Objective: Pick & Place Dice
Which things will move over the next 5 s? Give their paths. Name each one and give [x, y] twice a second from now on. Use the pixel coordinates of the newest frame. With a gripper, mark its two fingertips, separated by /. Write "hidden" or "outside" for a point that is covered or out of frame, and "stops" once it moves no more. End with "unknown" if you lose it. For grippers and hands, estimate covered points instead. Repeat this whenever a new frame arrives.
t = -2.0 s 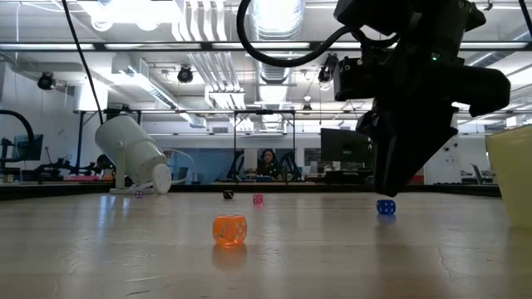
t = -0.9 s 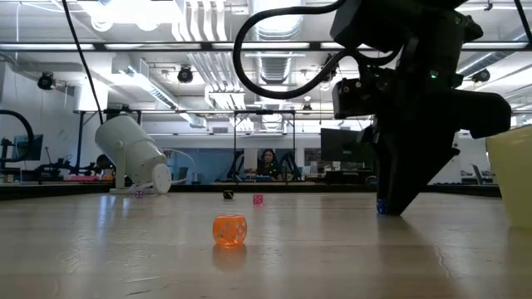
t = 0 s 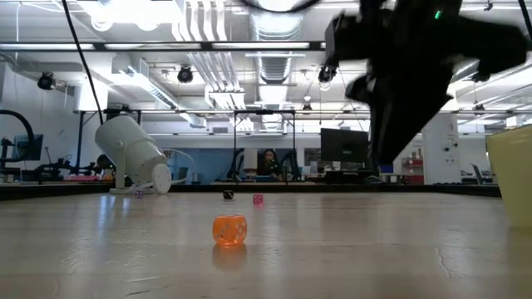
blue die: [382, 158] [475, 84] hidden hidden hidden hidden hidden hidden hidden hidden hidden
robot's left gripper: outside outside outside outside outside outside outside [203, 65]/[203, 65] [175, 46]/[175, 46] [161, 130]/[161, 130] [175, 219]/[174, 219]
robot's right gripper: [384, 162]/[380, 162] [495, 85]/[485, 88] outside outside outside outside outside [460, 38]/[456, 39] [458, 38]/[458, 38] stops

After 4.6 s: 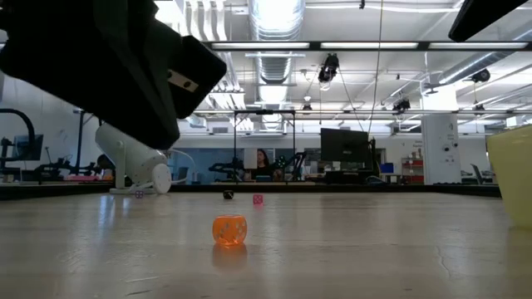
orange die: [229, 230] [229, 230] [251, 223] [266, 214] [278, 206] [283, 203] stops
robot's left gripper: [158, 140]/[158, 140] [184, 215]/[184, 215] [237, 229]/[237, 229] [274, 218]/[274, 218] [285, 210]/[285, 210] [275, 161]/[275, 161] [211, 51]/[211, 51] [170, 33]/[170, 33] [168, 28]/[168, 28] stops
robot's right gripper: [457, 37]/[457, 37] [455, 35]/[455, 35] [455, 34]/[455, 34] [455, 34]/[455, 34] [455, 34]/[455, 34] [431, 43]/[431, 43] [363, 65]/[363, 65] [294, 89]/[294, 89] [290, 95]/[294, 100] [289, 137]/[297, 142] [276, 173]/[286, 175]

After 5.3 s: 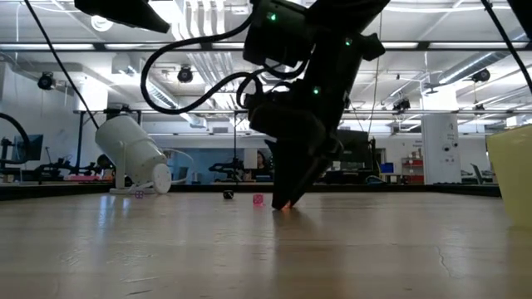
orange die: [283, 203] [283, 203] [283, 203] [284, 181] [286, 160] [398, 91] hidden hidden hidden hidden hidden
robot's left gripper: [167, 29]/[167, 29] [167, 28]/[167, 28] [167, 28]/[167, 28] [167, 27]/[167, 27] [167, 28]/[167, 28] [166, 28]/[166, 28] [166, 28]/[166, 28] [162, 26]/[162, 26] [162, 26]/[162, 26] [163, 35]/[163, 35] [191, 128]/[191, 128]
robot's right gripper: [278, 206]/[288, 204] [277, 208]/[287, 205] [276, 207]/[285, 205] [280, 207]/[283, 206] [278, 177]/[281, 177] [363, 77]/[362, 82] outside outside outside outside [422, 55]/[411, 63]

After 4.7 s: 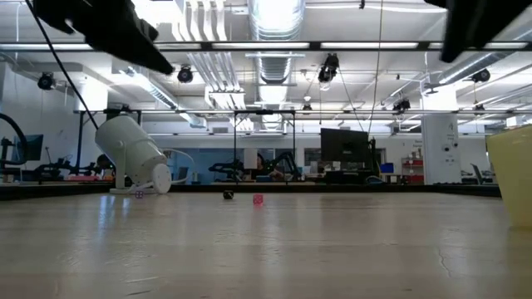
pink die: [258, 199] [258, 199] [258, 199] [265, 199] [279, 200] [286, 201] [286, 201] [291, 201] [303, 200] stops
robot's left gripper: [171, 71]/[171, 71] [208, 154]/[208, 154] [239, 192]/[239, 192] [253, 204]/[253, 204] [288, 207]/[288, 207] [264, 183]/[264, 183] [268, 202]/[268, 202] [283, 208]/[283, 208] [310, 209]/[310, 209] [292, 169]/[292, 169] [235, 36]/[235, 36]
robot's right gripper: [477, 46]/[450, 60] [422, 51]/[410, 60] [422, 41]/[408, 52] [419, 39]/[406, 51] [417, 36]/[403, 49] [417, 36]/[403, 48] [417, 35]/[403, 48] [416, 35]/[402, 48] [415, 35]/[401, 48] [400, 33]/[389, 45] [350, 85]/[351, 91]

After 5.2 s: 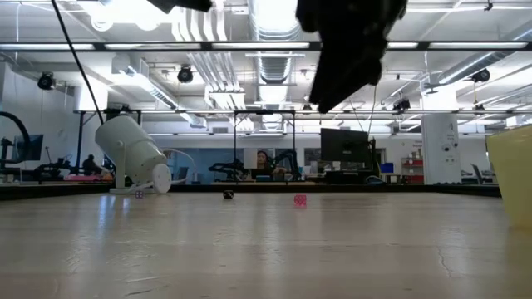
pink die: [300, 200] [300, 200] [300, 200] [300, 200] [301, 198] [302, 196] [330, 125] [350, 72] hidden hidden hidden
robot's left gripper: [209, 6]/[209, 6] [195, 2]/[195, 1] [196, 1]/[196, 1] stops
robot's right gripper: [314, 101]/[321, 111] [298, 153]/[310, 157] [295, 188]/[306, 187] [294, 201]/[303, 198] [298, 204]/[302, 203] [299, 202]/[301, 201] [304, 136]/[305, 136] [417, 47]/[412, 52] outside outside outside

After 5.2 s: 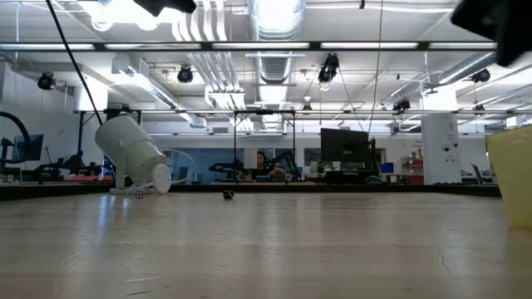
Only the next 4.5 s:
black die: [228, 194] [228, 194] [228, 194] [228, 194] [234, 194] [239, 195] [240, 195] [246, 195] [262, 197] [271, 197]
robot's left gripper: [193, 7]/[193, 7] [179, 110]/[179, 110] [196, 145]/[196, 145] [211, 164]/[211, 164] [226, 192]/[226, 192] [242, 187]/[242, 187] [235, 185]/[235, 185] [243, 198]/[243, 198] [258, 200]/[258, 200] [263, 199]/[263, 199]
robot's right gripper: outside/[515, 61] [424, 13]/[413, 24] outside/[383, 7] stops

